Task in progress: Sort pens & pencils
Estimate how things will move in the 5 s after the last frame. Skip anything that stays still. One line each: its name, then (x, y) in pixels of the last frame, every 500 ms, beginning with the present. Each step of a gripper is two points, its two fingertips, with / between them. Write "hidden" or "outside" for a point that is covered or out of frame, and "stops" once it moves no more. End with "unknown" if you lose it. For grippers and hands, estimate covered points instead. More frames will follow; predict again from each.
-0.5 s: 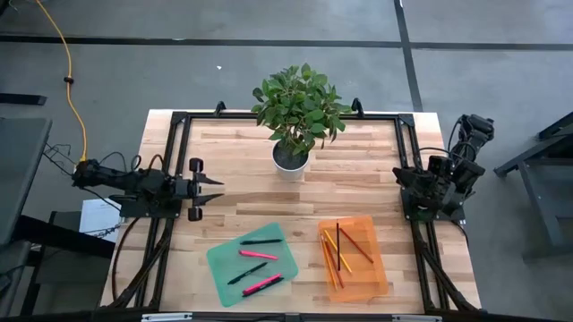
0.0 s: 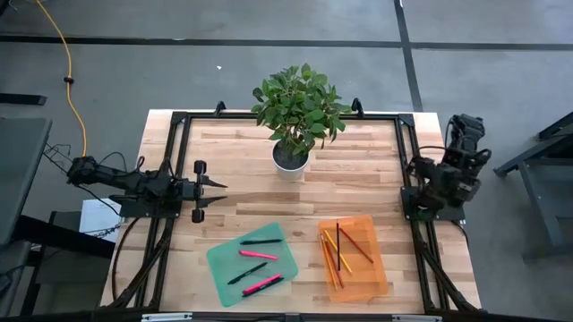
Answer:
robot's right gripper: (426, 168)/(415, 164) (450, 188)/(438, 179) (460, 210)/(448, 202) (453, 228)/(440, 221) (427, 237)/(415, 230) (403, 234)/(394, 226) (377, 221)/(370, 213) (365, 214)/(361, 205) (360, 207)/(357, 199) (354, 197)/(353, 189) (359, 193)/(357, 186)

